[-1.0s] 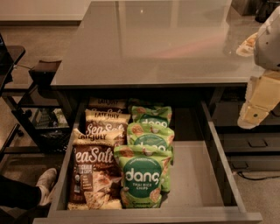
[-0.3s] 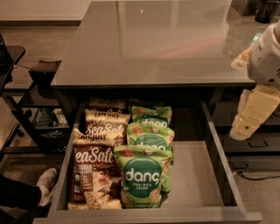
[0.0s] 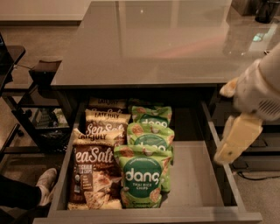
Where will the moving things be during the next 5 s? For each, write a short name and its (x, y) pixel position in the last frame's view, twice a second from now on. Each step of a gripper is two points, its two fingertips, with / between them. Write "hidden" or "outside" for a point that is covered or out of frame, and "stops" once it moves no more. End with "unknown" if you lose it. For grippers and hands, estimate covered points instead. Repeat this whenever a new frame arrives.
green Dang rice chips bag: (150, 156) (150, 156) (150, 156) (150, 156) (150, 156) (150, 156) (150, 156) (150, 156) (150, 155) (153, 152) (154, 151)
robot gripper: (220, 161)/(221, 92) (208, 173)/(211, 107) (195, 186)/(200, 121) (180, 192)/(188, 130) (158, 186)/(171, 130) (141, 183)/(157, 130) (140, 185)/(151, 131) (139, 185)/(148, 135) (138, 179)/(145, 142) (137, 174)/(145, 145) (138, 173)/(146, 147)

